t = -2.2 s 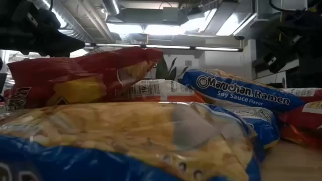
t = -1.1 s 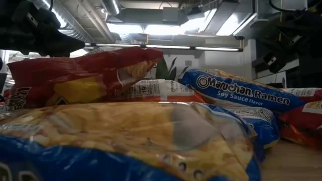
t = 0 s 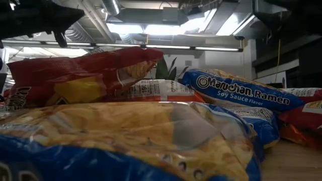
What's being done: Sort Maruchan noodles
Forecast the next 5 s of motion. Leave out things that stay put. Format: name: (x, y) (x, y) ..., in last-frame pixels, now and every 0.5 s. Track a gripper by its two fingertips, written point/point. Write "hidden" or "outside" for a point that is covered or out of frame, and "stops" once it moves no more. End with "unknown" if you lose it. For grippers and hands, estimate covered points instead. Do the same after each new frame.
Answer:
blue ramen packet with noodle picture: (118, 148) (118, 148) (118, 148) (118, 148) (118, 148) (118, 148) (118, 148) (113, 149) (104, 149) (102, 149) (97, 150)
dark red ramen packet: (80, 80) (80, 80) (80, 80) (80, 80) (80, 80) (80, 80) (80, 80) (77, 80) (71, 80) (69, 80) (66, 80)
blue soy sauce ramen packet: (240, 92) (240, 92) (240, 92) (240, 92) (240, 92) (240, 92) (240, 92) (236, 91) (231, 90) stops
orange and white ramen packet: (158, 95) (158, 95) (158, 95) (158, 95) (158, 95) (158, 95) (158, 95) (155, 95) (150, 95) stops
red and white ramen packet: (299, 99) (299, 99) (299, 99) (299, 99) (299, 99) (299, 99) (299, 99) (293, 99) (282, 98) (280, 99) (284, 100)
blue and white ramen packet: (238, 127) (238, 127) (238, 127) (238, 127) (238, 127) (238, 127) (238, 127) (235, 127) (229, 128) stops
right gripper: (253, 13)/(264, 0) outside outside outside outside outside outside outside outside (312, 97)/(321, 99) (306, 100)/(321, 102)

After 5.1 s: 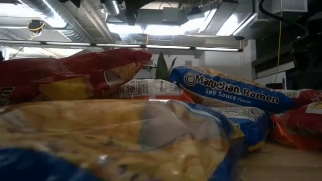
blue ramen packet with noodle picture: (97, 150) (80, 150) stops
dark red ramen packet: (66, 80) (54, 79) stops
blue soy sauce ramen packet: (229, 90) (221, 89) stops
orange and white ramen packet: (147, 95) (138, 94) stops
red and white ramen packet: (284, 100) (268, 76) (237, 53) (222, 54) hidden hidden hidden hidden hidden hidden hidden
left gripper: outside outside outside (161, 2)/(160, 4) (161, 6)/(160, 8) (161, 7)/(160, 9) (161, 6)/(160, 8) (160, 8)/(159, 3) (159, 8)/(159, 0) (160, 3)/(159, 0) (157, 3)/(157, 0)
right gripper: (304, 101)/(321, 103) (286, 70)/(302, 74) (251, 44)/(264, 49) (223, 56)/(235, 58) (215, 81)/(222, 85) (209, 86)/(218, 92) (210, 68)/(220, 76) (218, 51)/(222, 58) (218, 39)/(216, 43) (206, 28)/(201, 32) (207, 47)/(198, 50)

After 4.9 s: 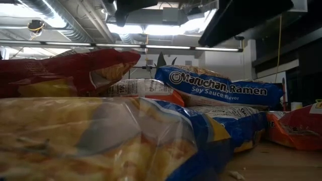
blue ramen packet with noodle picture: (79, 150) (80, 150) (81, 150) (82, 150) (86, 150) stops
blue soy sauce ramen packet: (218, 88) (221, 91) (223, 94) (228, 88) (221, 35) (201, 18) (179, 23) (165, 20) (161, 19) (158, 20) (153, 19)
orange and white ramen packet: (137, 94) (141, 95) (145, 96) (149, 92) (158, 72) (172, 66) (156, 64) (141, 59) (136, 57) (132, 57) (142, 68)
blue and white ramen packet: (220, 129) (222, 127) (224, 126) (225, 125) (226, 126) (226, 126) (226, 126) (226, 126) (226, 126) (226, 126) (230, 126)
left gripper: (157, 4)/(157, 0) (156, 2)/(156, 0) (154, 1)/(154, 0) (153, 1)/(153, 0) outside outside (106, 22)/(103, 8) (108, 37)/(105, 22) (109, 45)/(104, 22) (110, 49)/(101, 16) (113, 53)/(101, 64)
right gripper: (207, 42)/(199, 44) (205, 68)/(194, 71) (202, 93)/(190, 97) (200, 86)/(189, 91) (192, 28)/(186, 33) (178, 18)/(173, 21) (161, 20)/(157, 23) (149, 14)/(145, 17) (143, 12)/(139, 15) (138, 11)/(133, 15) (138, 10)/(134, 14)

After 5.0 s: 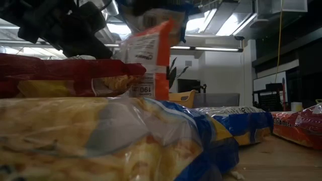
blue soy sauce ramen packet: (153, 19) (150, 46) hidden hidden hidden hidden hidden hidden hidden hidden hidden
left gripper: (113, 53)/(101, 64) (87, 3)/(80, 0) outside outside outside outside outside outside outside (80, 0)/(73, 0) (82, 1)/(75, 0)
right gripper: (138, 10)/(134, 14) (143, 41)/(139, 44) (143, 56)/(139, 59) (142, 71)/(139, 74) (142, 81)/(138, 83) (144, 80)/(136, 82) (147, 70)/(133, 70) (146, 50)/(130, 46) (143, 14)/(148, 24) (168, 16)/(145, 21) (162, 49)/(130, 45)

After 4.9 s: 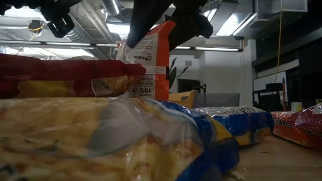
orange and white ramen packet: (143, 68) (145, 50) (147, 33) (149, 19) (152, 45) (155, 71) (157, 92) (159, 94) (159, 94) hidden hidden
blue and white ramen packet: (230, 126) (234, 126) (238, 126) stops
orange ramen packet: (302, 130) (305, 130) (308, 130) stops
left gripper: (81, 1)/(74, 0) (82, 1)/(75, 0) (83, 2)/(75, 0) (83, 2)/(75, 0) (84, 7)/(77, 0) (86, 12)/(78, 0) (86, 16)/(80, 0) (86, 19)/(79, 2) (86, 23)/(80, 6) stops
right gripper: (164, 51)/(129, 47) (158, 38)/(134, 36) (152, 24)/(139, 25) (150, 20)/(144, 22) (151, 47)/(146, 49) (152, 73)/(148, 76) (152, 90)/(150, 94) (148, 77)/(151, 83) (157, 90)/(154, 92) (180, 83)/(177, 85) (203, 77)/(201, 79)

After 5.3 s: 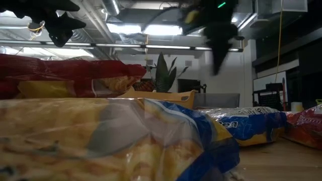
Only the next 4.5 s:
blue and white ramen packet: (240, 126) (240, 126) (240, 126) (240, 126) (240, 126) (240, 126) (240, 126) (240, 126) (229, 128) (225, 128)
dark red ramen packet: (321, 124) (321, 124) (321, 124) (321, 124) (321, 124) (321, 124) (321, 124) (319, 133) (316, 145) (316, 147)
left gripper: (86, 25)/(80, 9) outside outside (245, 11)/(242, 0) (297, 11)/(300, 0) (319, 59)/(320, 46) (321, 74)/(321, 64) (319, 121)/(321, 123) (302, 136)/(321, 138) (297, 138)/(321, 136)

